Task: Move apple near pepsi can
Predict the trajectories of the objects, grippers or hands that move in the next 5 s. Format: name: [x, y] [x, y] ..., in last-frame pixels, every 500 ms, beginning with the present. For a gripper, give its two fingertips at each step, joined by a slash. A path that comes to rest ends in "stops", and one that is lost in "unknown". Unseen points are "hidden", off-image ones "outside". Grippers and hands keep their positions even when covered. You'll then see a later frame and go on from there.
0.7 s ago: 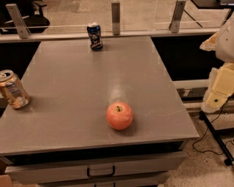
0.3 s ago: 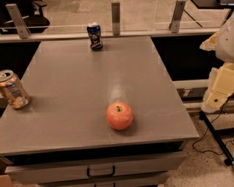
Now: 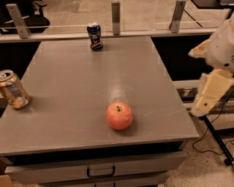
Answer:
red apple: [120, 116] [120, 116] [120, 116] [119, 116] [119, 118] [125, 106] [127, 101] [128, 96] [140, 68] [153, 36] [159, 12]
robot gripper with yellow fingers: [189, 54]/[195, 114] [155, 69]/[163, 124] [135, 81]/[145, 134] [123, 92]/[132, 139] [114, 106]/[118, 133] [120, 95]/[123, 119] [121, 90]/[124, 114] [123, 85]/[125, 109] [135, 58]/[135, 82] [148, 27]/[146, 50] [155, 4]/[151, 26]

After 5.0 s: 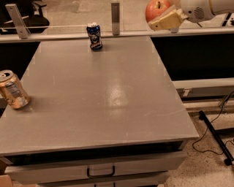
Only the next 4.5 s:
red apple: [159, 12] [149, 14] [130, 20] [113, 27] [112, 35] [111, 39] [110, 42] [109, 45] stops
robot gripper with yellow fingers: [155, 4]/[151, 26] [145, 6]/[142, 28] [126, 13]/[123, 32] [111, 21]/[107, 37] [110, 29]/[106, 43] [109, 33]/[105, 46] [108, 37]/[104, 48] [107, 38]/[102, 51] [106, 35]/[101, 54] [116, 30]/[110, 51]

